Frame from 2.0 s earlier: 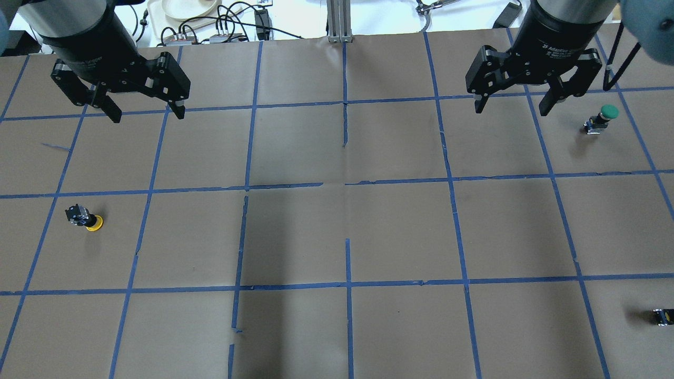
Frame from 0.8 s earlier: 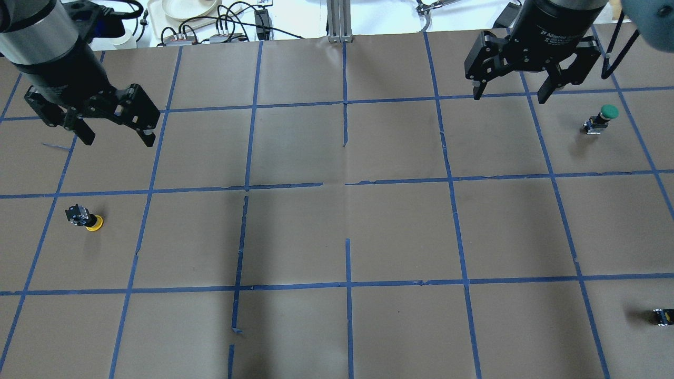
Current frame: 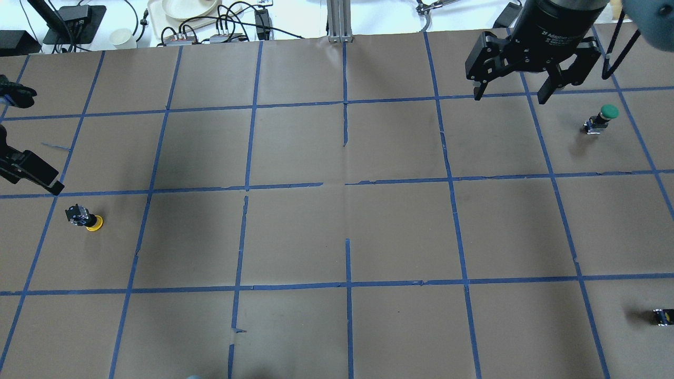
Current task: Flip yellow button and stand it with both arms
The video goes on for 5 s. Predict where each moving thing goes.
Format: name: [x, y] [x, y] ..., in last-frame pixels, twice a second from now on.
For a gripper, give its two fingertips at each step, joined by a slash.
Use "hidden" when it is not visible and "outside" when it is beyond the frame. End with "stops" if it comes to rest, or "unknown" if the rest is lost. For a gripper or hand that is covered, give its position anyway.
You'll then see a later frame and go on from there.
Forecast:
yellow push button: [84, 218] [84, 218] [84, 218] [84, 218] [84, 218] [84, 218] [90, 212] [127, 192] [177, 165] [219, 136] [277, 89]
robot's left gripper: [19, 180]/[58, 191] [50, 189]/[77, 208] [58, 195]/[76, 221] [67, 196]/[80, 224] [71, 200]/[84, 227] [74, 208]/[82, 227] [78, 205]/[83, 217] [106, 186]/[111, 196] [169, 163]/[172, 167] [230, 126]/[233, 123] [271, 94]/[272, 85]
robot's right gripper: [480, 94]/[538, 97] [480, 95]/[539, 98] [481, 97]/[540, 100] [481, 97]/[540, 100] [481, 97]/[540, 100] [481, 97]/[540, 100] [481, 97]/[540, 100] [498, 87]/[557, 92] [514, 108]/[573, 122] [488, 88]/[534, 125] [442, 29]/[470, 89]

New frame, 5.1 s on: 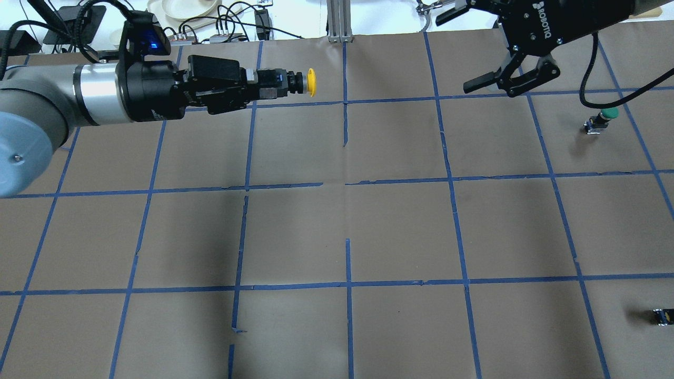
yellow push button: [284, 83] [307, 59] [327, 41] [336, 39] [340, 38] [342, 38] [345, 36] [349, 31] [353, 28] [402, 59] [488, 118]
robot's left gripper: [276, 91]/[277, 80] [305, 70]/[304, 54] [323, 50]/[319, 30] [332, 49]/[329, 29] [333, 49]/[330, 28] [336, 49]/[333, 28] [339, 49]/[337, 29] [340, 48]/[337, 28] [331, 55]/[322, 3] [324, 72]/[326, 29] [298, 112]/[318, 88]
robot's right gripper: [436, 22]/[463, 84] [413, 0]/[435, 74] [406, 4]/[428, 80] [365, 12]/[393, 91] outside/[381, 81] [355, 4]/[379, 77] [354, 7]/[370, 61] [356, 13]/[367, 50] [361, 8]/[372, 45] [434, 12]/[444, 43] [506, 106]/[522, 114]

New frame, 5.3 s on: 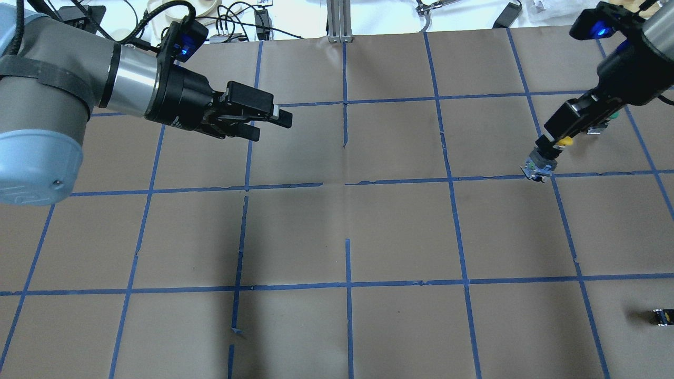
yellow push button: [547, 159] [616, 179] [650, 192] [648, 203] [641, 211] [629, 210] stops
robot's left gripper: [263, 132]/[293, 119] [195, 134]/[236, 131] [157, 128]/[207, 127] [156, 123]/[211, 120] [152, 121]/[208, 119] [151, 120]/[207, 118] [139, 119]/[195, 115] stops
robot's right gripper: [542, 144]/[556, 139] [620, 173]/[624, 158] [651, 192]/[647, 173] [652, 210]/[641, 192] [646, 211]/[636, 194] [640, 218]/[625, 191] [654, 192]/[635, 152] [607, 145]/[597, 102] [481, 122]/[494, 83] [434, 108]/[476, 83] [443, 91]/[502, 82]

